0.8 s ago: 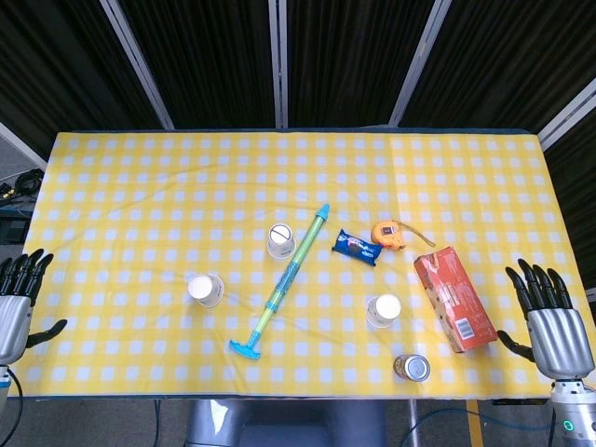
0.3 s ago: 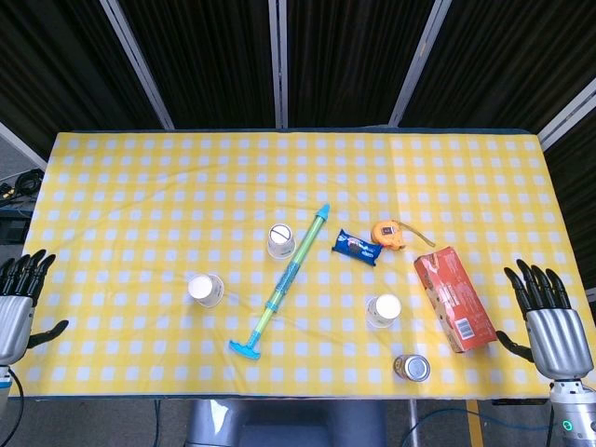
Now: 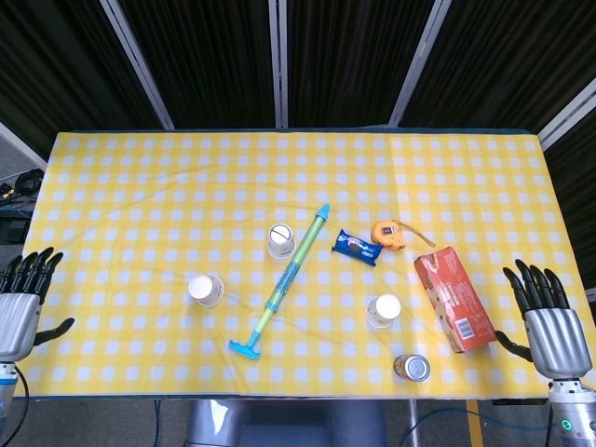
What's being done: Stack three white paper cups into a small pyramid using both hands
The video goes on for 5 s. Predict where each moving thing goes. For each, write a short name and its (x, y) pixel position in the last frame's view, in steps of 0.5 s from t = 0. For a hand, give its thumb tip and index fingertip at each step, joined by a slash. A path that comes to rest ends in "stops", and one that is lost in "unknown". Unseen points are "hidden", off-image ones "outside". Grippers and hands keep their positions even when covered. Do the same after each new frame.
white paper cup: (206, 290) (206, 290) (206, 290) (206, 290) (205, 288) (211, 273) (233, 249) (254, 242) (258, 240) (258, 238) (261, 236)
left robot hand: (73, 319)/(62, 253) (136, 307)/(148, 263) (172, 305)/(186, 266) (196, 305)/(214, 268) (196, 301)/(212, 269) (201, 283)/(214, 256) (223, 258)/(235, 231) (246, 249)/(258, 223) (250, 246)/(262, 221) (248, 244)/(260, 213) (237, 247)/(252, 196)
right robot hand: (495, 332)/(504, 268) (496, 333)/(507, 269) (499, 332)/(511, 267) (501, 330)/(515, 266) (502, 329)/(517, 265) (507, 326)/(525, 262) (519, 320)/(542, 255) (531, 315)/(558, 251) (534, 314)/(562, 250) (532, 315)/(559, 251) (531, 316)/(557, 252)

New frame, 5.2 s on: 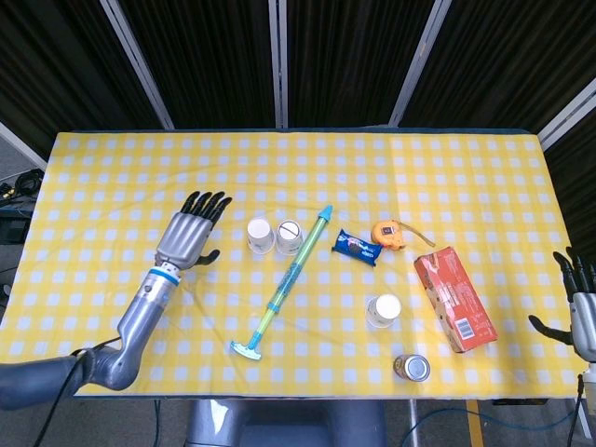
white paper cup: (383, 310) (383, 310) (383, 310) (383, 310) (383, 310) (383, 309) (368, 277) (321, 233) (295, 227) (276, 225) (274, 227)
left robot hand: (219, 251)/(231, 198) (137, 293)/(140, 234) (129, 294)/(128, 234) (127, 294)/(124, 232) (126, 293)/(123, 232) (126, 294)/(124, 233) (123, 292)/(119, 230) (119, 287)/(115, 224) (117, 285)/(112, 222) stops
right robot hand: (530, 317)/(554, 252) (489, 311)/(495, 254) (412, 318)/(401, 270) (394, 324)/(383, 279) (388, 323)/(378, 286) (388, 320)/(383, 291) (375, 290)/(370, 259) (329, 245)/(322, 213) (301, 238)/(293, 207) (281, 236)/(273, 206) (277, 237)/(268, 209)

